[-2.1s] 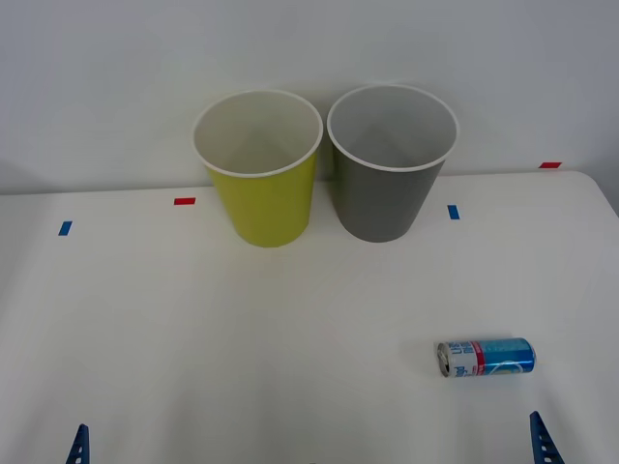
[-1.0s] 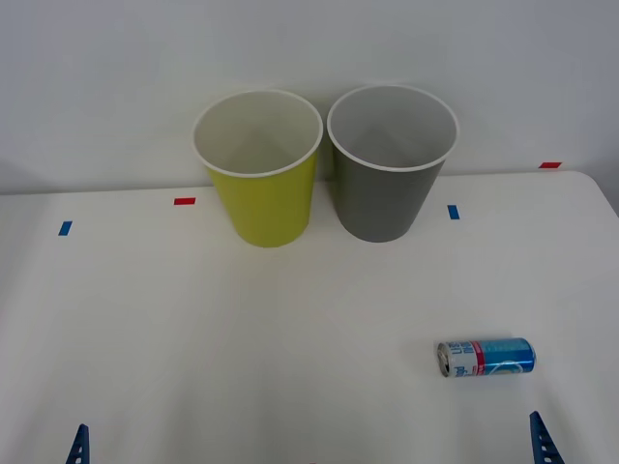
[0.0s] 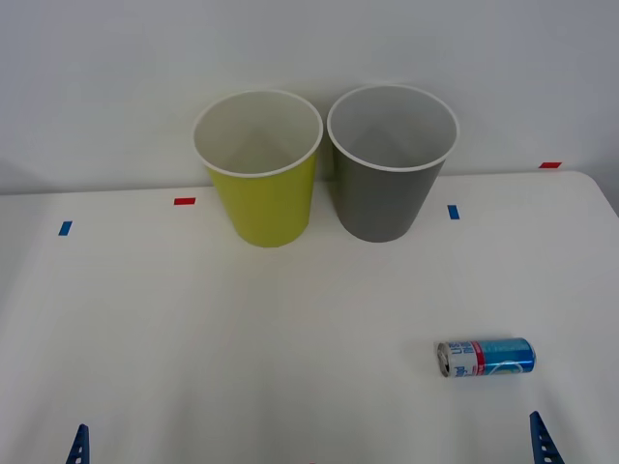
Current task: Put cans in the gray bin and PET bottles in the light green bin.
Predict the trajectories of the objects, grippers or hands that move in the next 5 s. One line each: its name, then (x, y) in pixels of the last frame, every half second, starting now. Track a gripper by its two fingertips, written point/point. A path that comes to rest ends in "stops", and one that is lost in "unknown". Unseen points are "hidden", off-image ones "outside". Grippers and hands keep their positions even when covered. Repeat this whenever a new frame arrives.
robot's right gripper: (536, 420)/outside (540, 420)/outside (531, 401)/(616, 396) (526, 376)/(604, 385) (525, 357)/(589, 384) (517, 332)/(563, 379) (527, 334)/(556, 401) (516, 324)/(523, 395) (516, 326)/(526, 398) (507, 330)/(519, 401) (496, 334)/(510, 403)

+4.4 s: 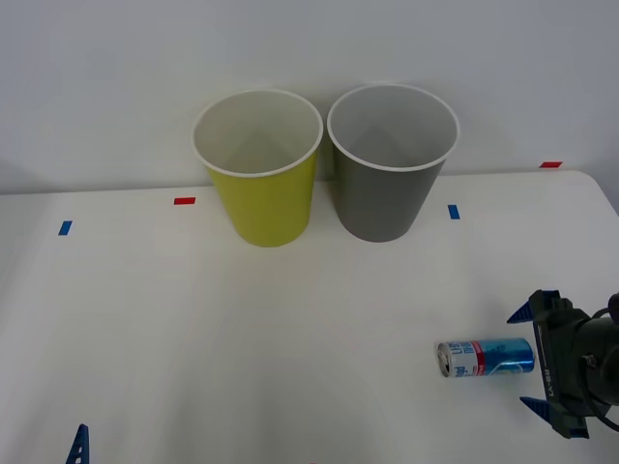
blue and white drink can: (486, 358) (486, 358) (486, 358) (487, 359) (490, 363) (493, 366) (503, 364) (513, 342) (527, 314) (519, 270) (510, 226)
robot's right gripper: (509, 328)/(521, 399) (499, 333)/(512, 402) (487, 334)/(502, 401) (474, 331)/(488, 396) (481, 352)/(488, 384) (489, 372)/(489, 373) (499, 366)/(500, 367) (508, 340)/(509, 341) (519, 305)/(521, 306) (522, 258)/(523, 258) (502, 228)/(503, 228)

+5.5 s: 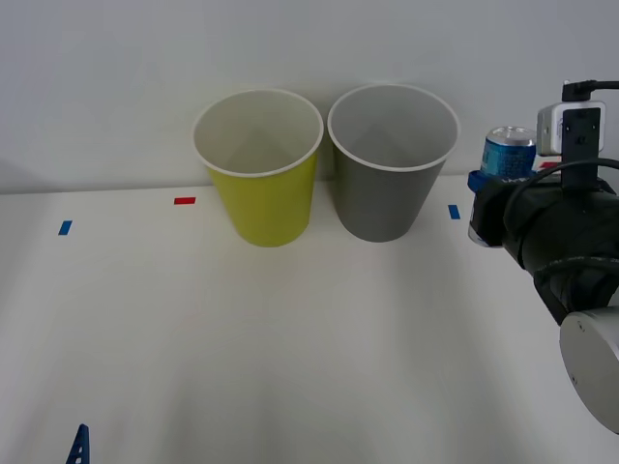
blue and white drink can: (502, 186) (481, 113) (461, 47) (443, 33) (430, 35) hidden hidden hidden hidden hidden hidden
robot's right gripper: (487, 175)/(488, 174) (476, 65)/(478, 65) (440, 30)/(442, 30) (427, 16)/(428, 16) (413, 22)/(414, 21) (405, 27)/(409, 26) (377, 32)/(435, 22) (369, 34)/(438, 21) (369, 34)/(439, 20) (399, 40)/(477, 25) (444, 91)/(527, 81)

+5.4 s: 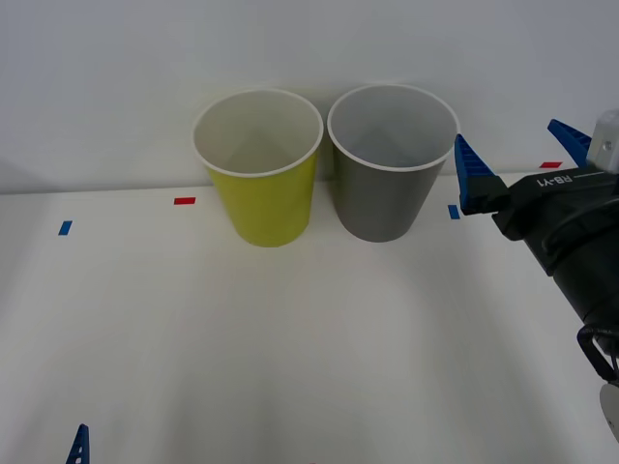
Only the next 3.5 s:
robot's right gripper: (458, 142)/(543, 129) (457, 150)/(543, 134) (483, 216)/(565, 205) (511, 272)/(596, 265) (538, 323)/outside (536, 363)/outside (539, 390)/outside (539, 391)/outside

